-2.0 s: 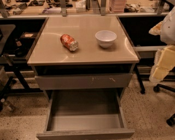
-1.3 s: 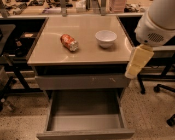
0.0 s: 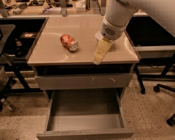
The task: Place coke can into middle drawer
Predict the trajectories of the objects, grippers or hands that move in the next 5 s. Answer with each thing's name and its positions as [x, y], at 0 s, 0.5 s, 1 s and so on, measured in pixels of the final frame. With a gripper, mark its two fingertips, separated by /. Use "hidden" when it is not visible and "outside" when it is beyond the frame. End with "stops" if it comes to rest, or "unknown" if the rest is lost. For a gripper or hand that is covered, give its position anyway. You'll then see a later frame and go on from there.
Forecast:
robot gripper: [96, 63]/[111, 31] [92, 61]/[108, 29] [77, 56]/[96, 27] [72, 54]/[93, 27] [60, 47]/[83, 27] [60, 47]/[83, 27] [59, 44]/[82, 28] [57, 42]/[81, 27] [55, 41]/[79, 28] [55, 42]/[78, 30] [56, 44]/[78, 32]

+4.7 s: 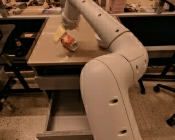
red coke can: [69, 43] [69, 43] [69, 43] [69, 43] [69, 43] [69, 42] [69, 42] [71, 43] [73, 45] [76, 48] [78, 51]
robot gripper: [55, 42]/[78, 30] [56, 44]/[79, 33] [56, 45]/[79, 34] [61, 46]/[76, 37] [63, 46]/[75, 38] [63, 45]/[74, 39] [63, 45]/[74, 39] [65, 46]/[75, 39] [67, 48]/[78, 41] [69, 51]/[80, 44] [72, 53]/[83, 46]

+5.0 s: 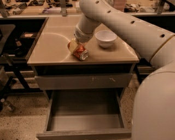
red coke can: [78, 51] [81, 53] [83, 57] [86, 59] [90, 67] [94, 77] [94, 85] [92, 94] [90, 101] [89, 103] [85, 106]
robot gripper: [72, 53]/[83, 46] [74, 56]/[86, 49] [77, 60]/[89, 53] [79, 62]/[91, 55] [82, 69]/[95, 62] [85, 78]/[99, 72] [85, 87]/[100, 81] [83, 95]/[98, 90] [81, 101]/[96, 97] [80, 103]/[95, 99] [78, 106]/[91, 103]

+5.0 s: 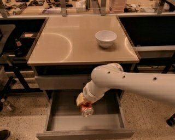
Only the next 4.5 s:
red coke can: [85, 106] [82, 109] [79, 112] [78, 114] [78, 116] [78, 117] [77, 118] stops
robot gripper: [78, 106]/[91, 103] [75, 109]/[88, 106] [72, 111]/[85, 109] [72, 112]/[84, 112] [72, 113]/[84, 113] [72, 114]/[84, 115] [72, 115]/[83, 116] stops

